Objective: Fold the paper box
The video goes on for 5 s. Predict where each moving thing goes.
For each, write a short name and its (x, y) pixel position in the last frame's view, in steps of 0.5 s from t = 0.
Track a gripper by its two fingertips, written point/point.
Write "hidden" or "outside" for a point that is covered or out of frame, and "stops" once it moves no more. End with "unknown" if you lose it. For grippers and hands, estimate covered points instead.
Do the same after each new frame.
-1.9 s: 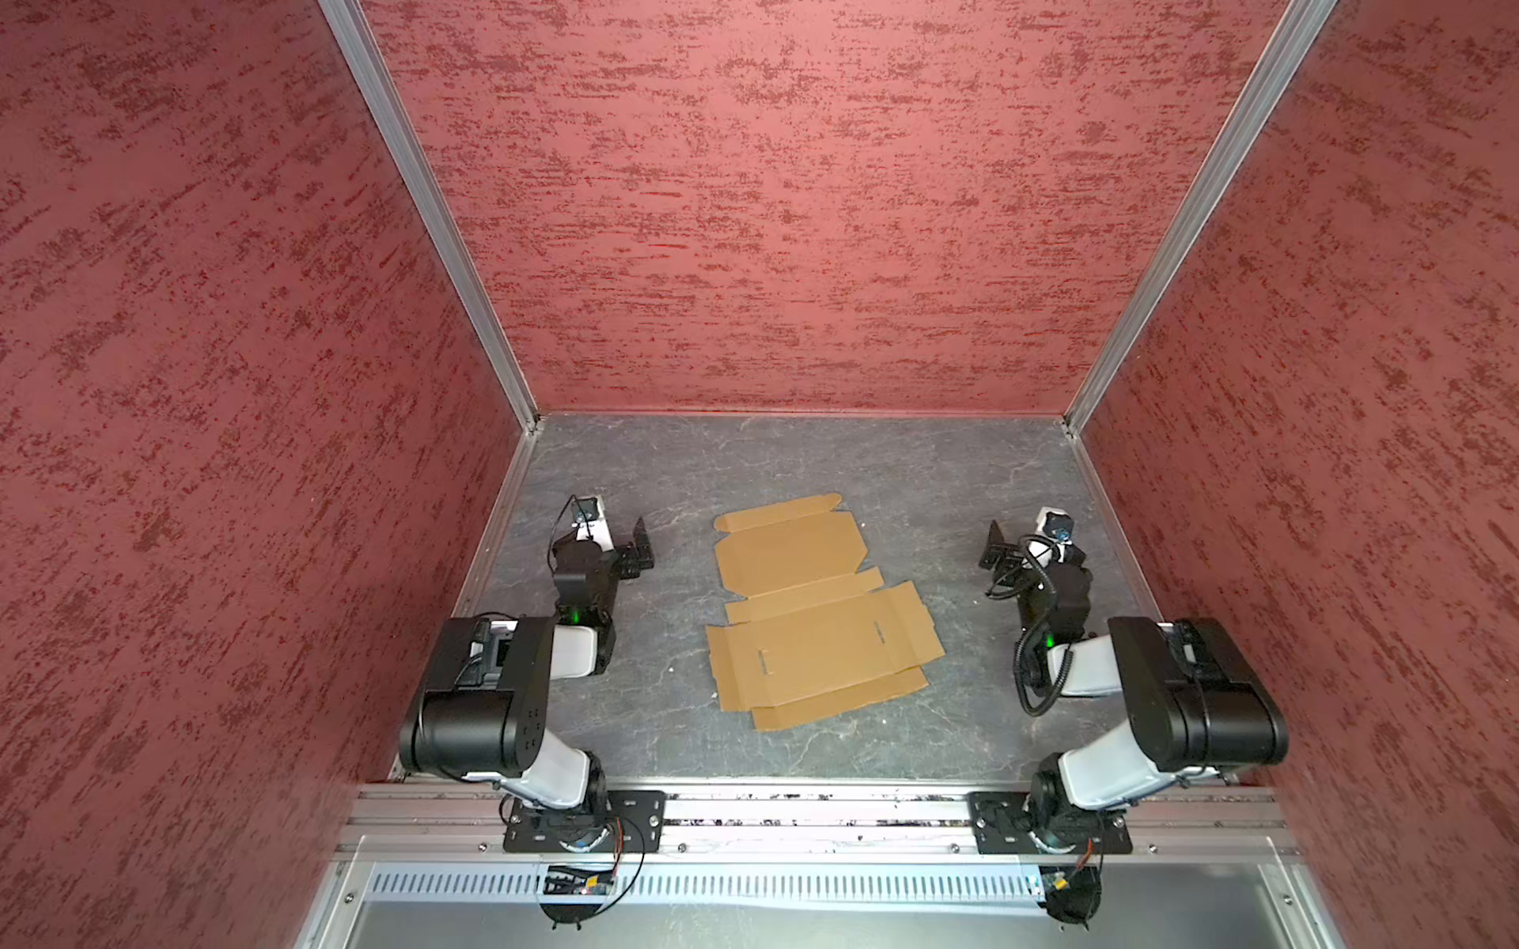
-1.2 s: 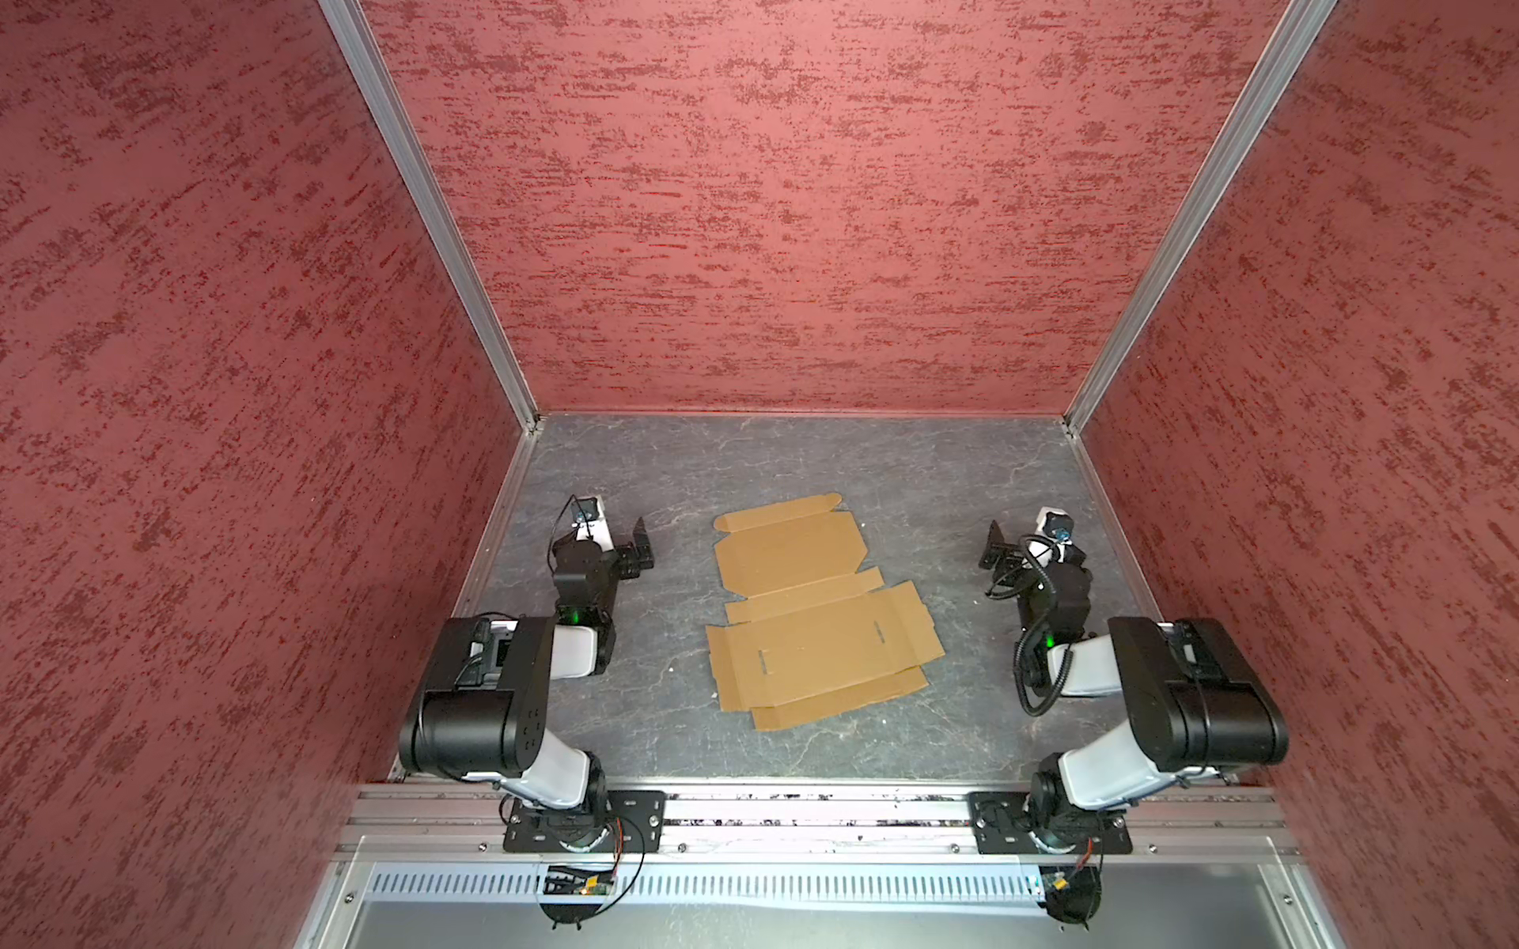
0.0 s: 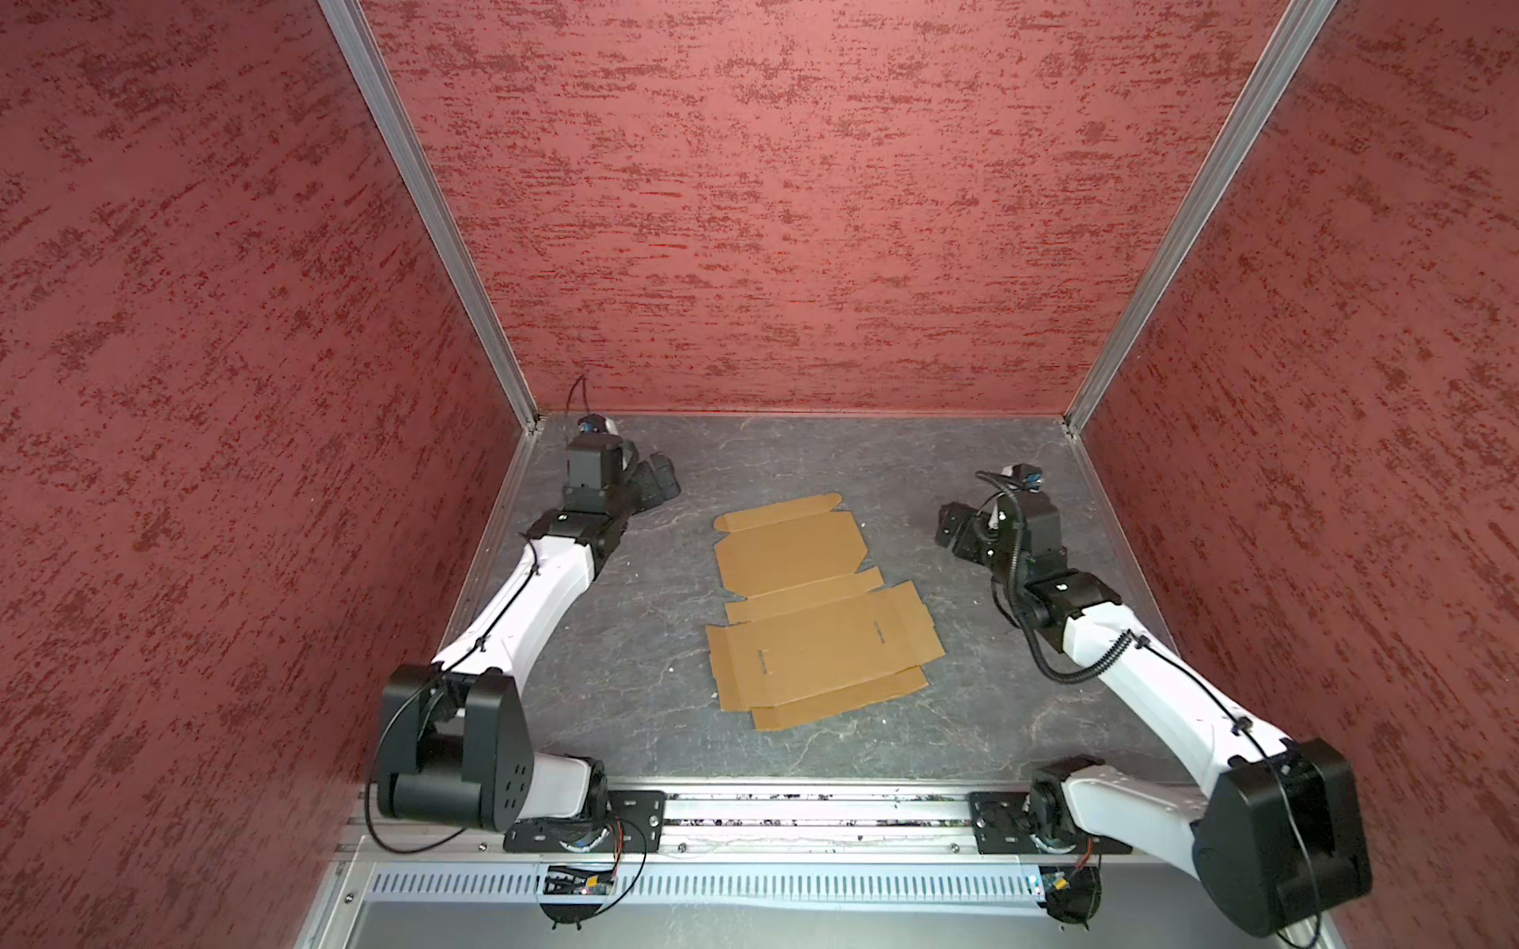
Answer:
brown cardboard box blank: (814, 617) (814, 617) (814, 617) (814, 617) (811, 613) (812, 593) (819, 577) (822, 566) (819, 562) (812, 559) (806, 555)
robot's left gripper: (620, 484)/(672, 464) (757, 493)/(779, 493) (779, 526)/(779, 526) (753, 540)/(753, 540) (746, 543)/(746, 543) (726, 558)/(726, 558) (746, 600)/(746, 600) (733, 573)/(733, 573) (724, 571)/(724, 571) (723, 591)/(723, 591) (763, 622)/(763, 622)
robot's right gripper: (943, 511)/(997, 529) (883, 590)/(888, 591) (808, 625)/(808, 625) (809, 640)/(810, 640) (825, 623)/(827, 624) (832, 591)/(835, 591) (813, 539)/(817, 540) (835, 533)/(842, 533) (873, 558)/(880, 559) (877, 553)/(884, 554) (853, 509)/(859, 509)

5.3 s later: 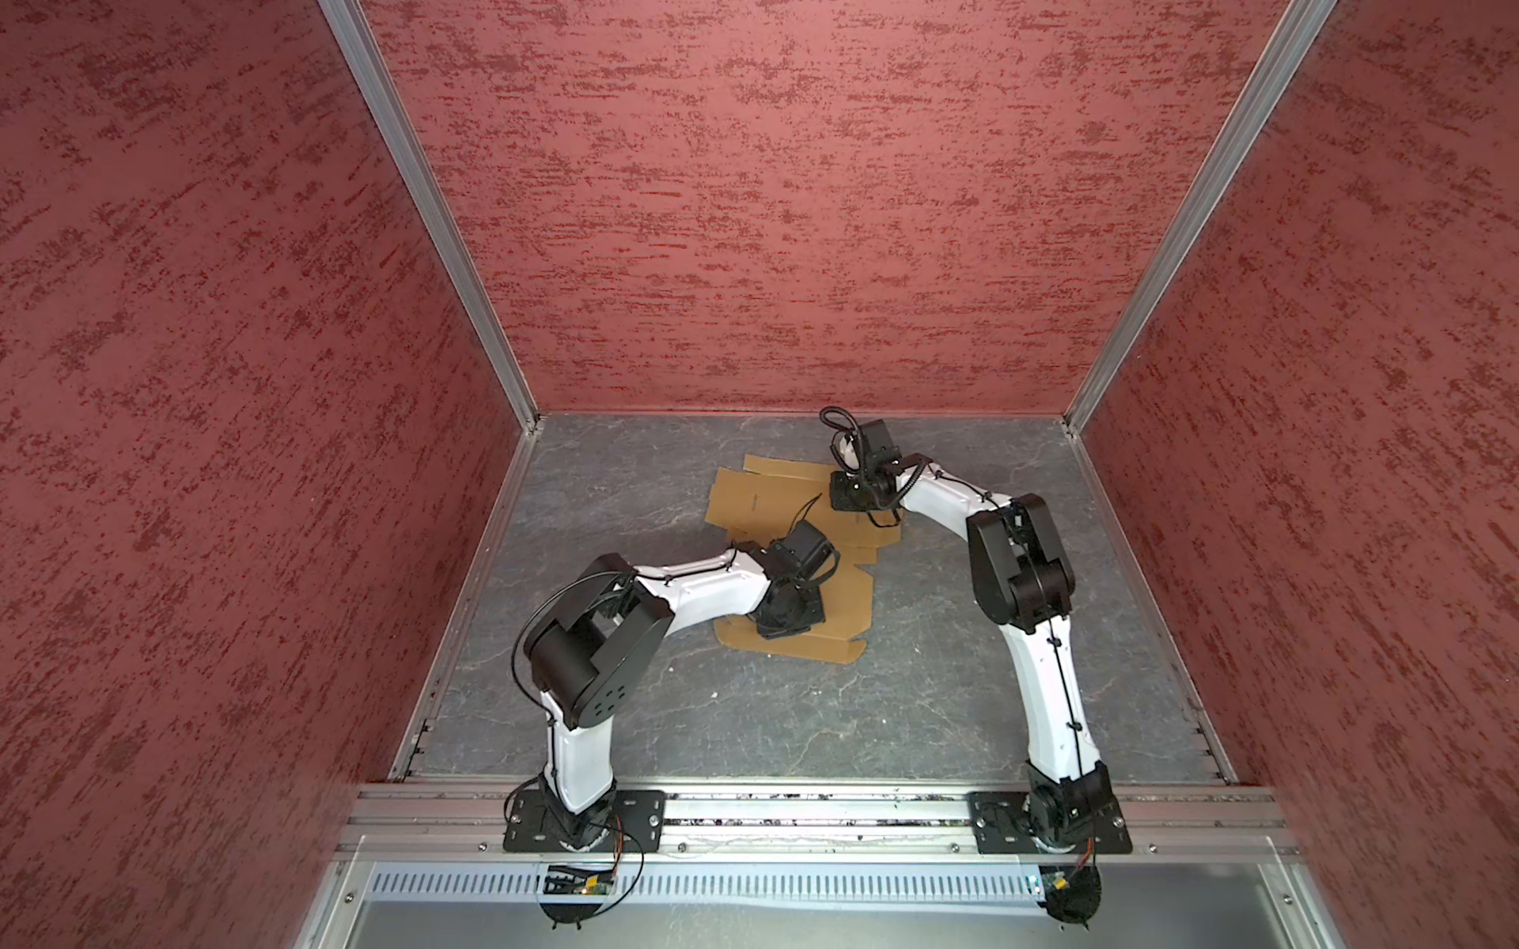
robot's left gripper: (804, 624)/(804, 624) (761, 572)/(778, 566) (695, 520)/(735, 505) (691, 517)/(729, 503) (698, 517)/(736, 502) (710, 518)/(744, 505) (730, 518)/(754, 509) (735, 516)/(747, 511) (736, 520)/(740, 518) (730, 529)/(730, 529) (717, 551)/(717, 551)
robot's right gripper: (836, 497)/(843, 497) (855, 508)/(869, 510) (802, 570)/(815, 570) (810, 608)/(822, 608) (825, 625)/(837, 625) (826, 625)/(837, 625) (826, 625)/(837, 626) (826, 626)/(838, 626) (826, 626)/(838, 626) (824, 624)/(843, 625) (812, 561)/(834, 567)

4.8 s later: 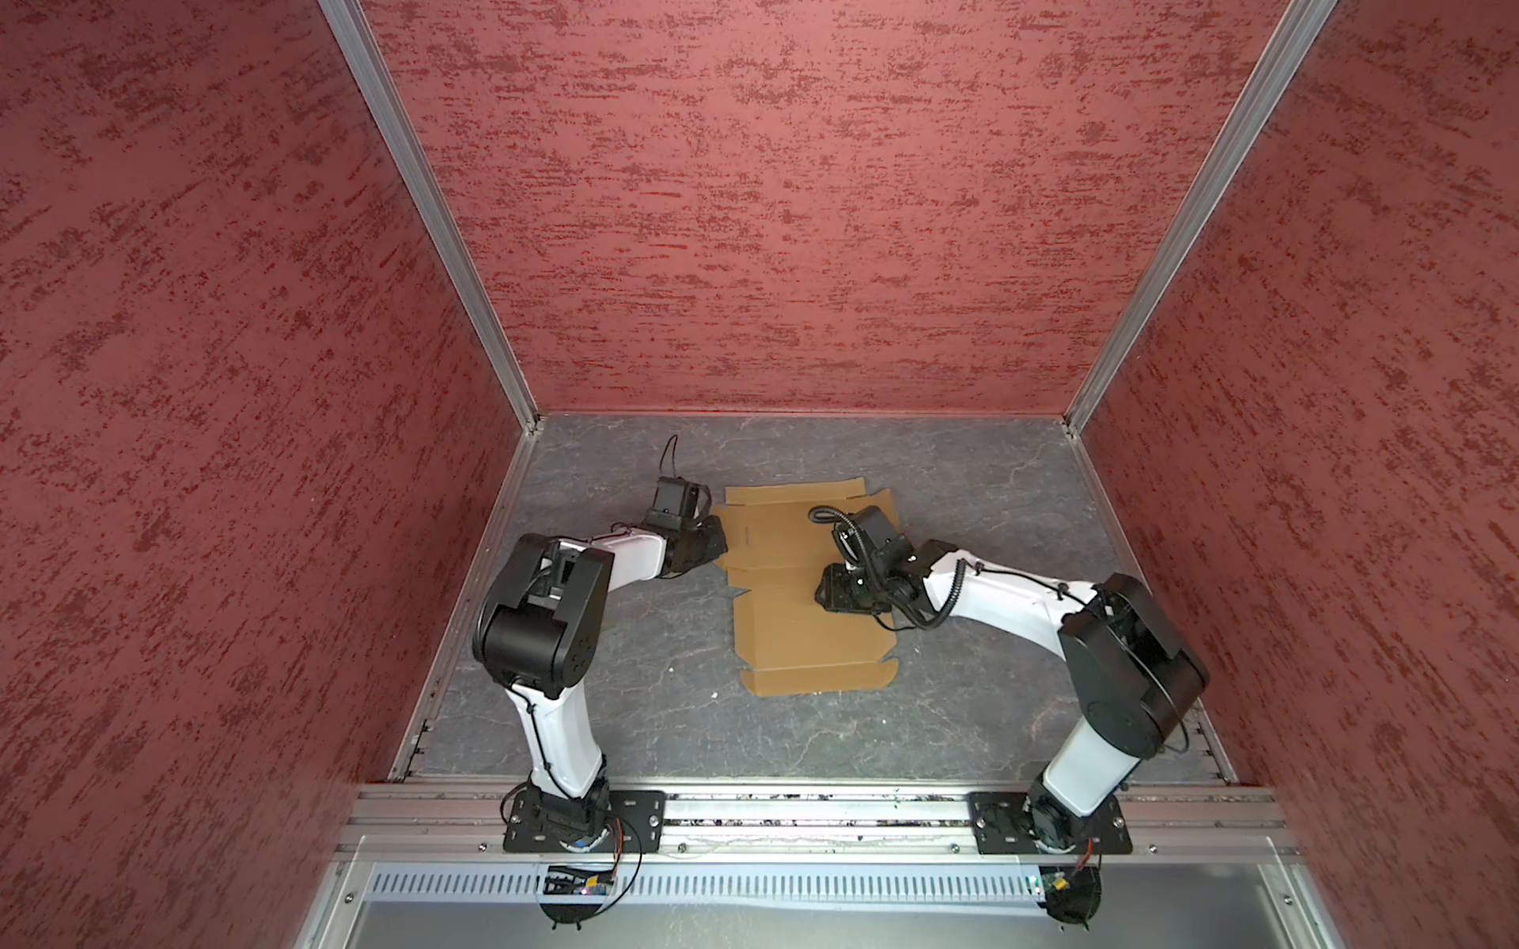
robot's left gripper: (718, 543)/(718, 543) (710, 562)/(710, 562) (701, 565)/(701, 565) (712, 562)/(712, 562) (714, 561)/(714, 561) (714, 557)/(714, 556) (712, 558)/(712, 558) (714, 557)/(714, 557) (715, 555)/(715, 555) (714, 557)/(714, 557) (686, 557)/(710, 550)
robot's right gripper: (818, 594)/(841, 596) (801, 527)/(820, 541) (802, 491)/(814, 516) (788, 451)/(799, 479) (795, 448)/(807, 478) (796, 453)/(808, 482) (799, 458)/(807, 477) (801, 462)/(805, 472) (804, 480)/(807, 488) stops

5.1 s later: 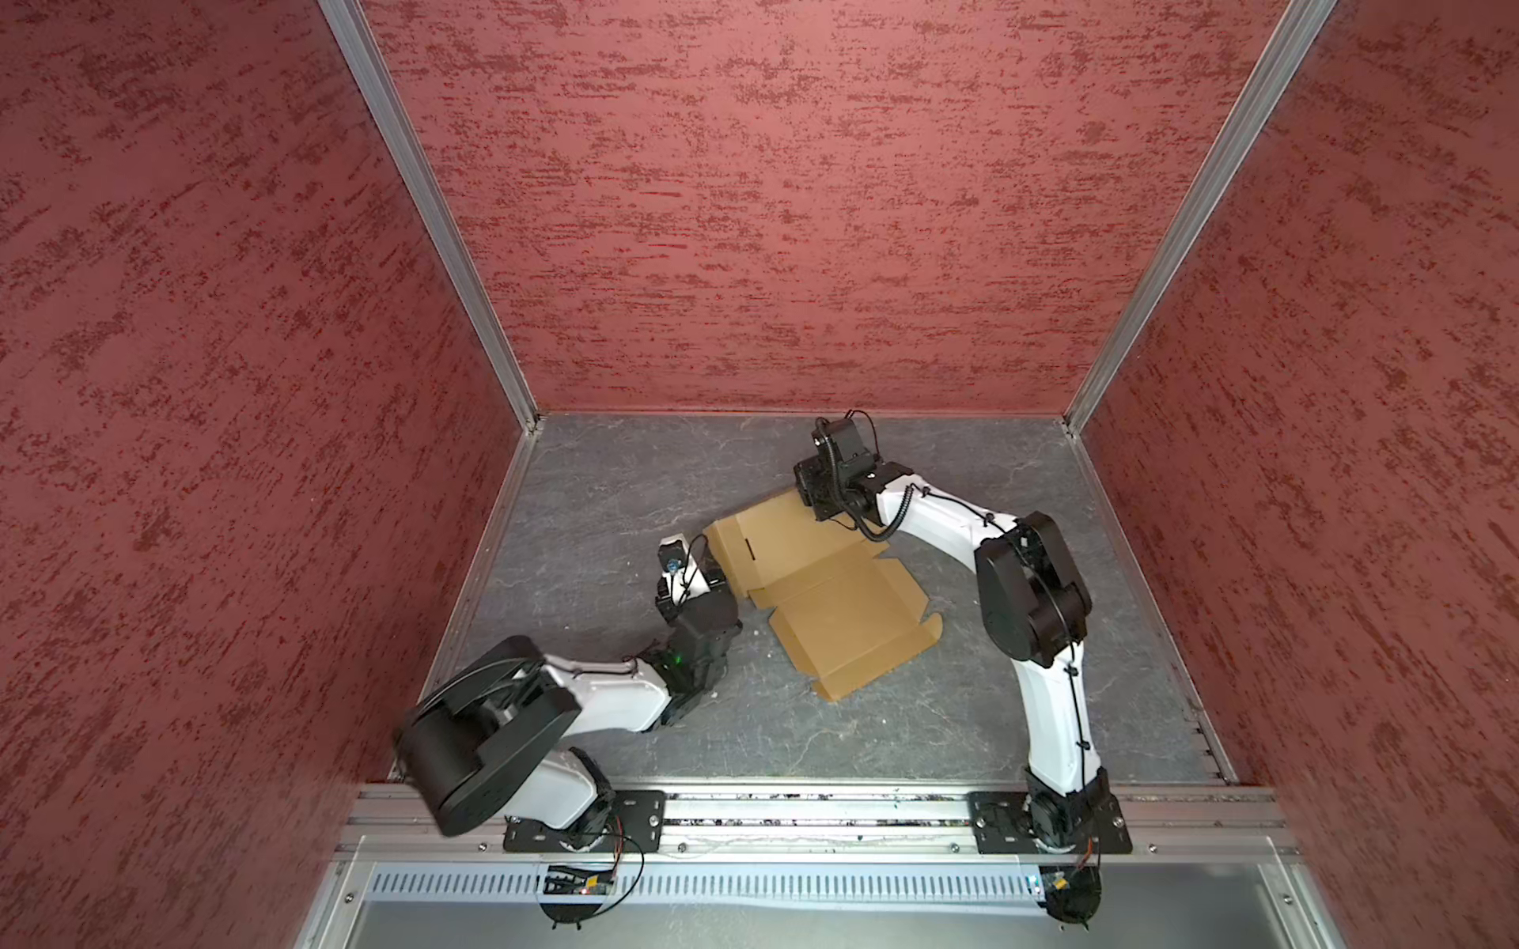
robot's left gripper: (676, 556)/(704, 547) (620, 553)/(659, 536) (644, 560)/(687, 544) (669, 550)/(711, 535) (672, 562)/(711, 548) (660, 540)/(700, 524) (644, 549)/(684, 532) (648, 562)/(686, 545) (679, 572)/(715, 560) (685, 560)/(723, 549) (675, 508)/(715, 496)

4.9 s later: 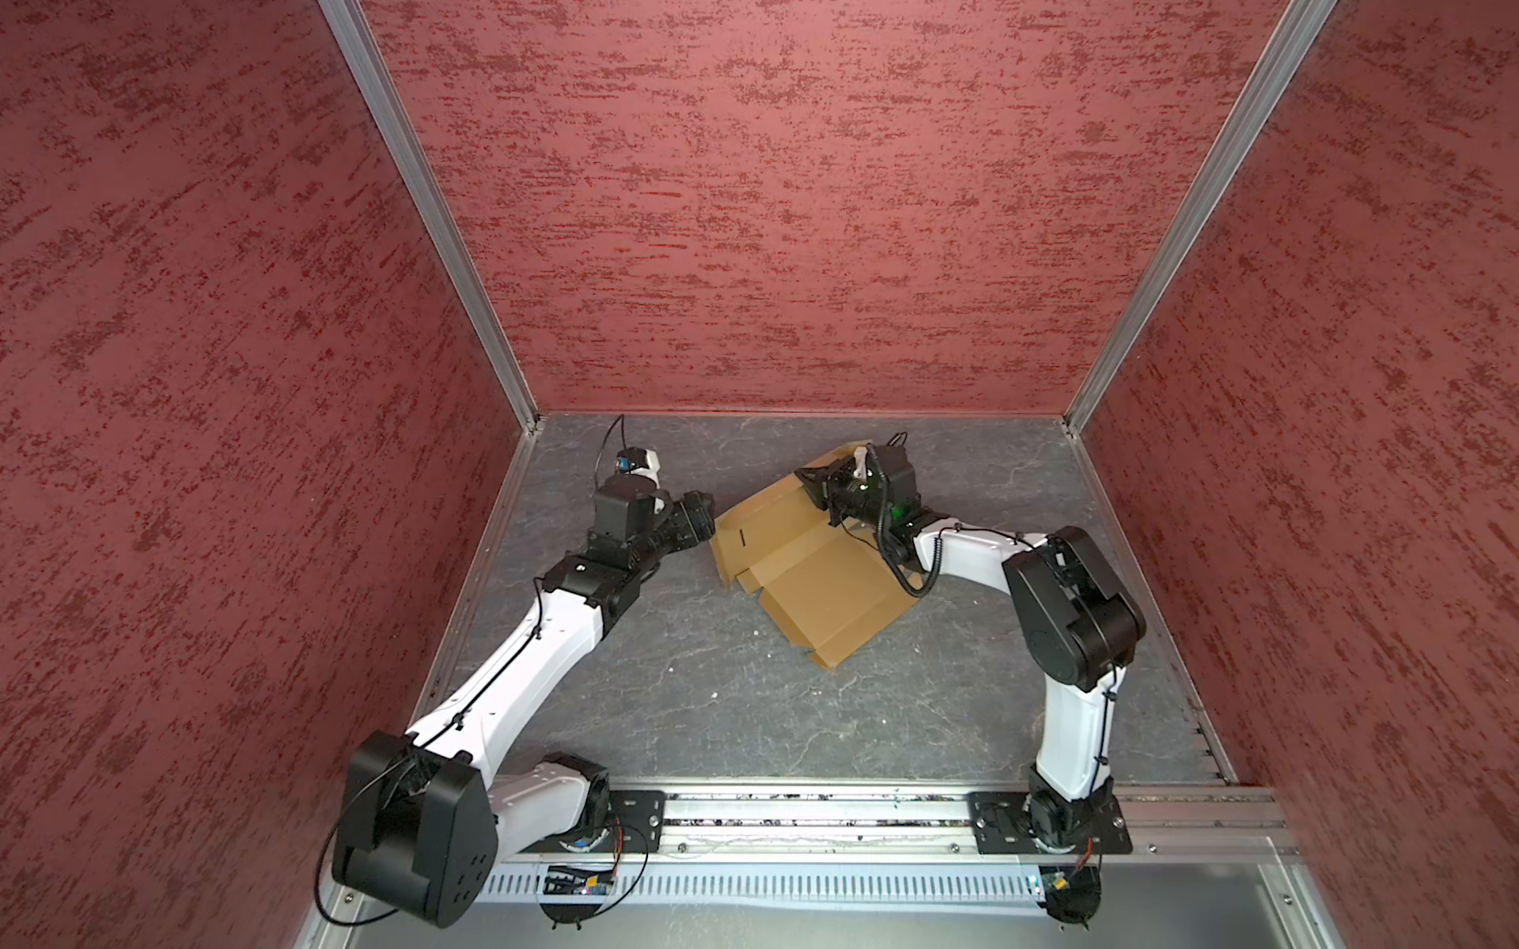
robot's left gripper: (670, 511)/(711, 499) (698, 526)/(731, 515) (700, 534)/(730, 523) (709, 532)/(739, 522) (714, 525)/(744, 513) (689, 518)/(723, 504) (656, 567)/(694, 552) (673, 581)/(712, 573) (685, 571)/(724, 565) (702, 571)/(740, 568) (718, 565)/(753, 563)

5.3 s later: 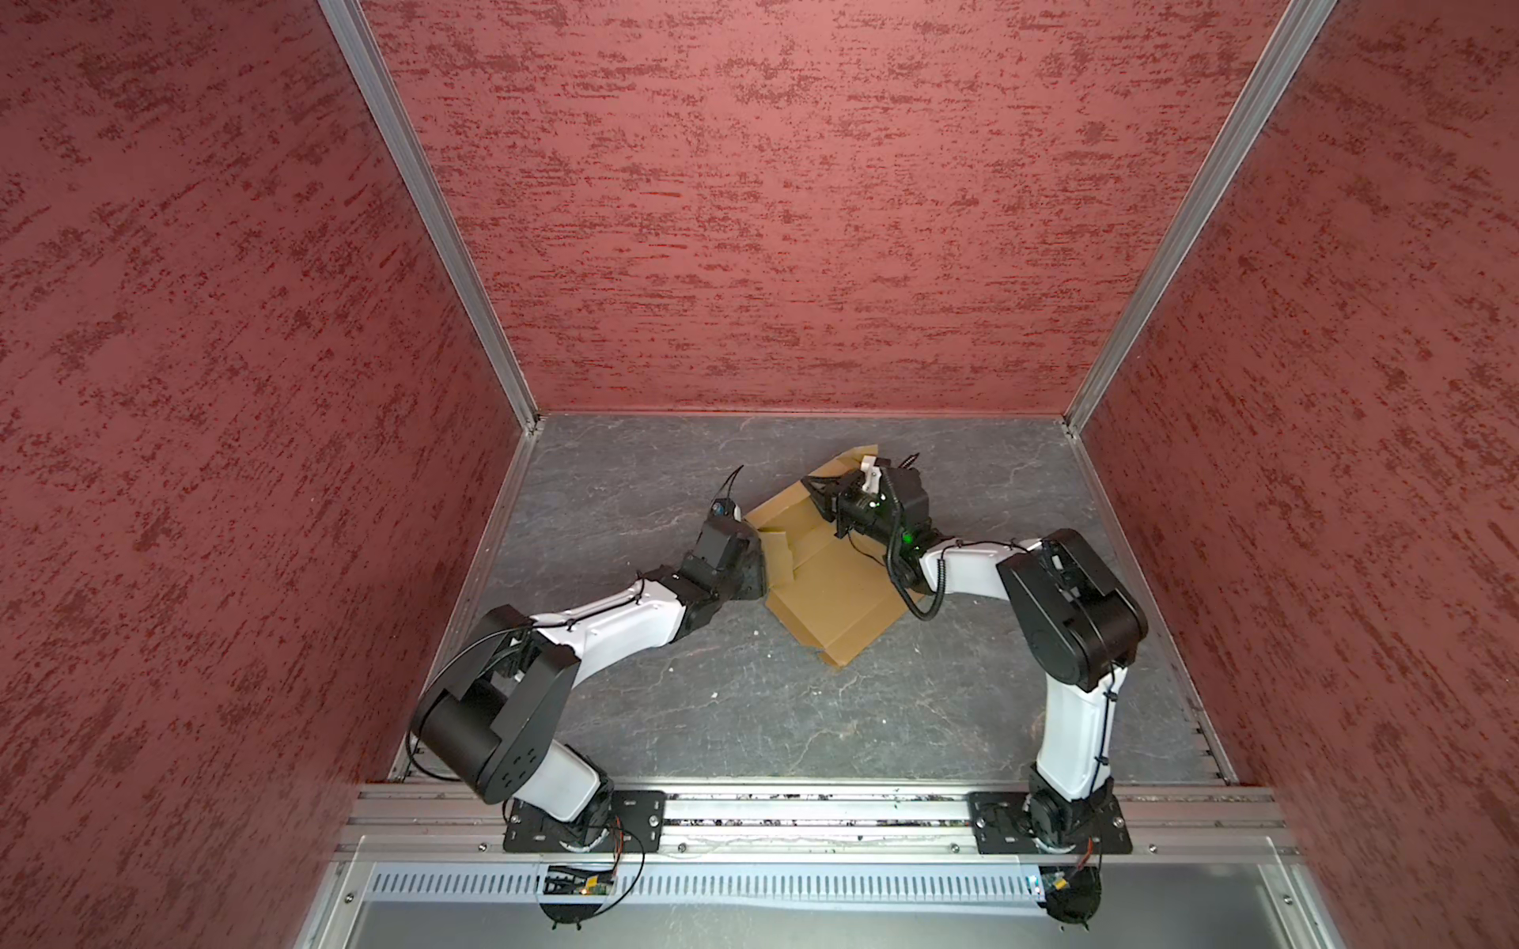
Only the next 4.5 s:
brown cardboard box blank: (838, 558) (841, 558) (837, 558) (833, 558) (831, 561) (829, 568) (826, 574) (819, 578) (813, 582) (808, 585)
robot's left gripper: (728, 565)/(763, 565) (736, 563)/(770, 564) (750, 551)/(784, 553) (748, 552)/(778, 554) (749, 543)/(770, 543) (750, 539)/(755, 539) stops
robot's right gripper: (806, 477)/(806, 478) (808, 477)/(808, 478) (808, 478)/(808, 479) (808, 479)/(808, 480) (812, 479)/(812, 480) (814, 478)/(814, 479) (814, 479)/(814, 495) (839, 507)/(845, 530) (860, 549)/(873, 563) (823, 494)/(831, 499)

